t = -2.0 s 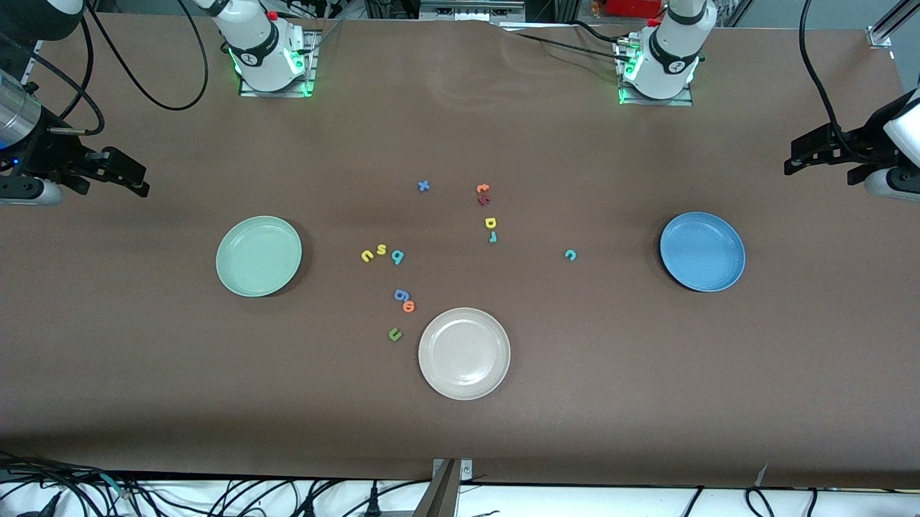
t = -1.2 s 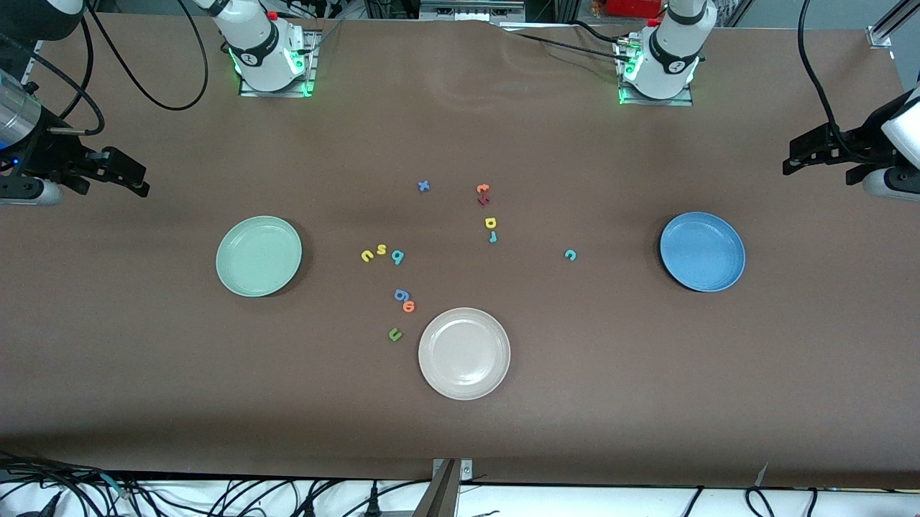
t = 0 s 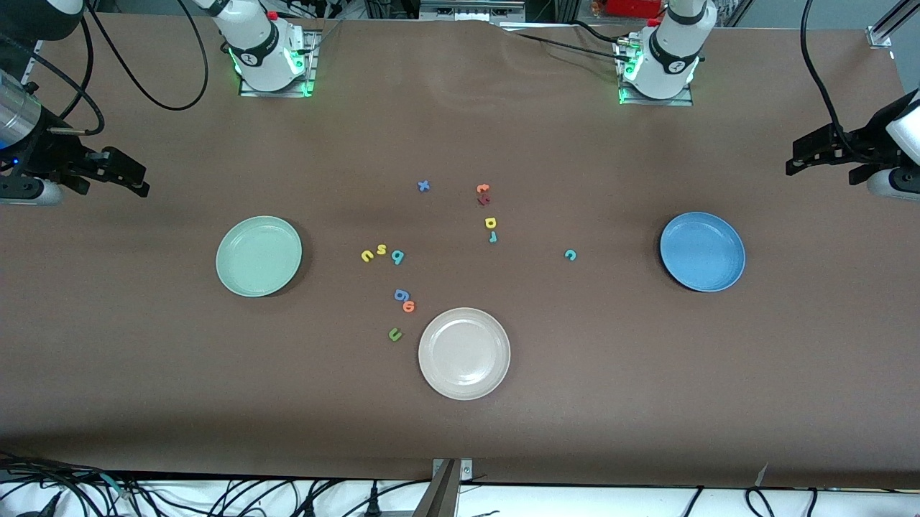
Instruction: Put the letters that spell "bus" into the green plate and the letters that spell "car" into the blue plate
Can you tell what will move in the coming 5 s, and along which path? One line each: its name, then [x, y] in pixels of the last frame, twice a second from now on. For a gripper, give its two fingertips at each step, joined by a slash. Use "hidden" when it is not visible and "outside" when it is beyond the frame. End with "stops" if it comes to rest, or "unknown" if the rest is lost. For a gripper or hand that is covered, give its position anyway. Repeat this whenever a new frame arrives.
robot's right gripper: [90, 190]/[144, 192] [90, 189]/[144, 192] [90, 189]/[144, 192] [90, 189]/[145, 192] [90, 189]/[145, 191] [90, 189]/[145, 191] [91, 188]/[145, 191] [125, 182]/[178, 182] [240, 222]/[287, 222] [345, 236]/[384, 247] [383, 244]/[406, 255]

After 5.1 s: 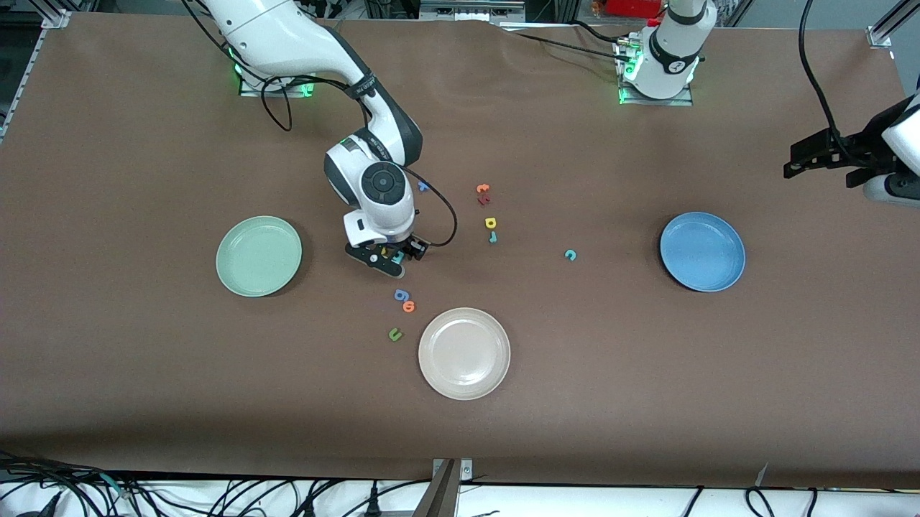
teal letter b: [397, 257] [397, 257] hidden hidden hidden [262, 257] hidden [257, 257] stops
robot's left gripper: [787, 171]/[844, 180] [767, 216]/[820, 223] [704, 235]/[750, 249] [603, 241]/[640, 262] [571, 247]/[605, 268] [570, 236]/[599, 255] [558, 233]/[584, 255] [558, 237]/[583, 258] [558, 244]/[580, 265] [560, 247]/[579, 266] [568, 255]/[578, 265]
robot's right gripper: [387, 245]/[409, 256] [389, 249]/[409, 259] [396, 253]/[405, 258] [361, 256]/[372, 260] [273, 248]/[284, 252] [248, 243]/[276, 249] [304, 237]/[340, 250] [366, 245]/[387, 255] [372, 249]/[390, 258] stops

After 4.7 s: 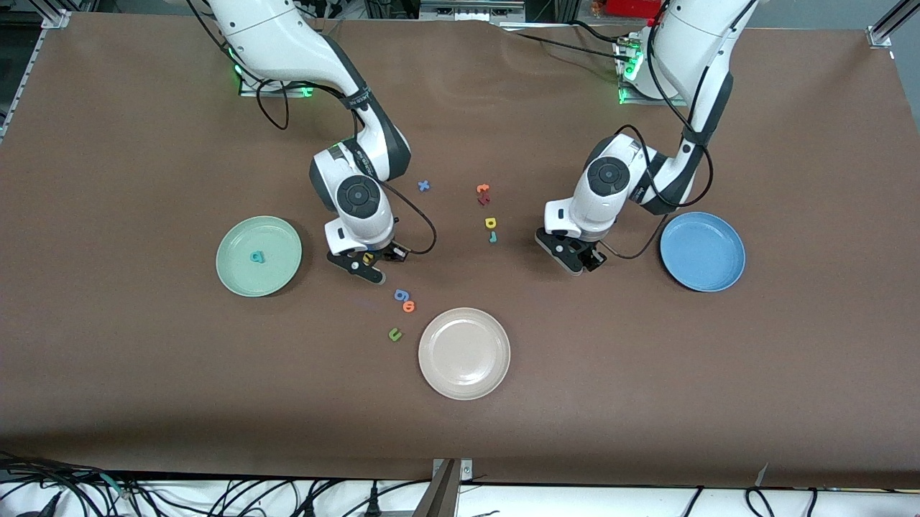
robot's left gripper: [562, 249]/[580, 266] [569, 257]/[578, 265] [596, 259]/[606, 265] [651, 253]/[662, 259] [686, 253]/[696, 257] [684, 255]/[698, 259] [656, 252]/[676, 259] [563, 230]/[585, 233] [509, 229]/[530, 226] [489, 228]/[510, 223] [476, 217]/[497, 214]
robot's right gripper: [379, 253]/[386, 257] [374, 253]/[381, 257] [280, 265]/[289, 267] [257, 262]/[266, 263] [260, 258]/[278, 261] [315, 247]/[351, 261] [351, 253]/[378, 270] [358, 257]/[373, 266] [360, 257]/[373, 265] [363, 258]/[370, 263] [309, 260]/[318, 264]

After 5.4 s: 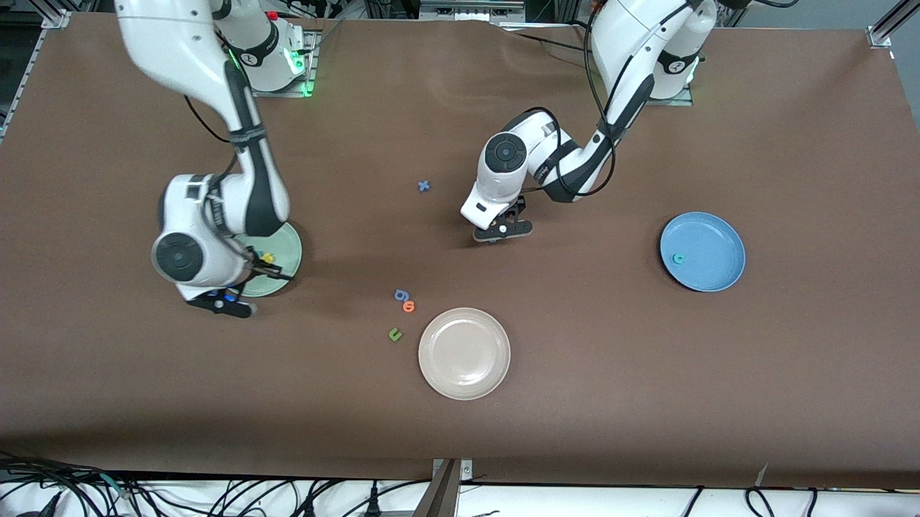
robot's left gripper: [480, 220]/[501, 217] [486, 221]/[496, 219] [516, 239]/[526, 239] [598, 248]/[609, 251] [662, 254]/[673, 259] [700, 257]/[710, 263] [691, 254]/[704, 262] [643, 249]/[670, 263] [550, 236]/[579, 242] [498, 236]/[526, 241] [494, 236]/[520, 243]
robot's right gripper: [255, 265]/[264, 268] [237, 266]/[261, 271] [241, 260]/[281, 266] [144, 242]/[194, 249] [107, 230]/[163, 235] [107, 196]/[163, 197] [72, 195]/[128, 200] [84, 188]/[140, 193] stops

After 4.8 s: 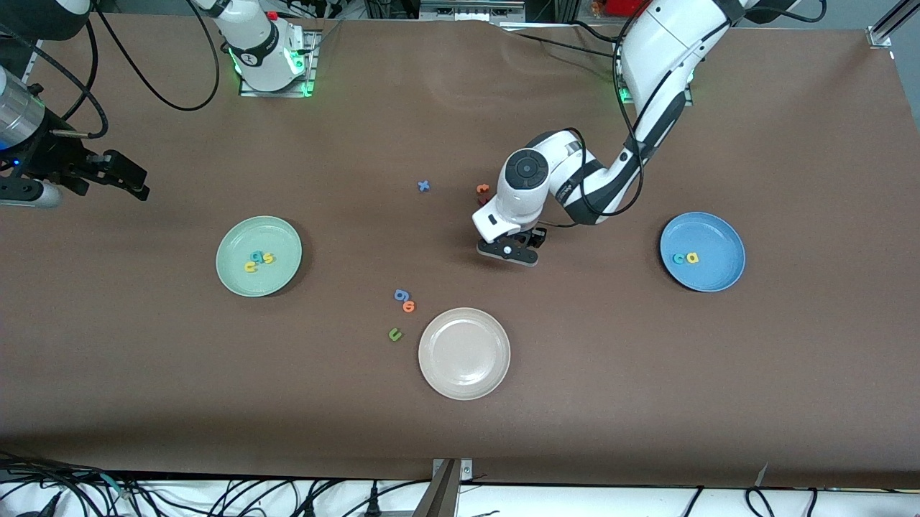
robot's left gripper: [496, 239]/[523, 245] [487, 230]/[512, 237] [488, 231]/[512, 239] [484, 236]/[507, 246] [485, 238]/[508, 247] [489, 242]/[500, 247] [509, 257]/[515, 260] [603, 283]/[609, 288] [677, 268]/[682, 273] [724, 252]/[729, 257] [712, 251]/[723, 260]

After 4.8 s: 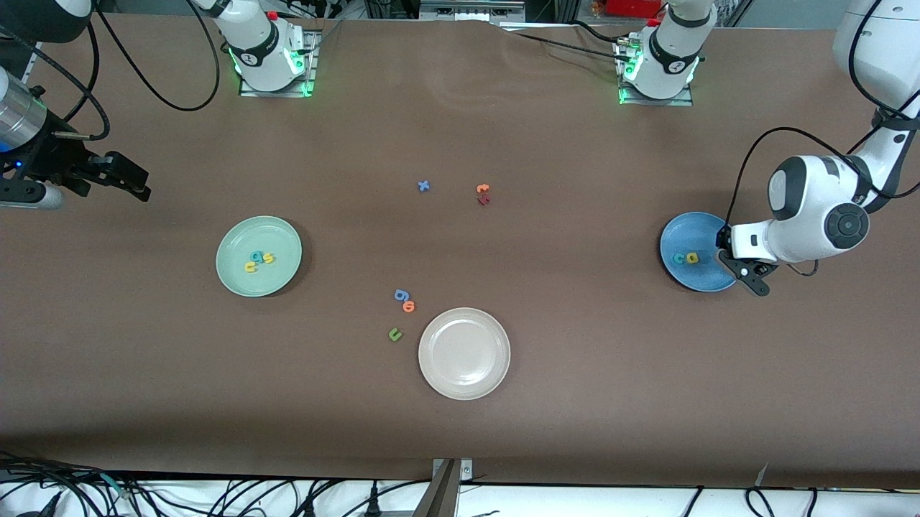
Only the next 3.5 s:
robot's left gripper: [720, 253]/[725, 258] [718, 258]/[743, 279] [794, 258]/[839, 287] [835, 256]/[897, 287] [815, 243]/[876, 267] [783, 224]/[840, 219] [781, 221]/[840, 215] [770, 212]/[830, 212]

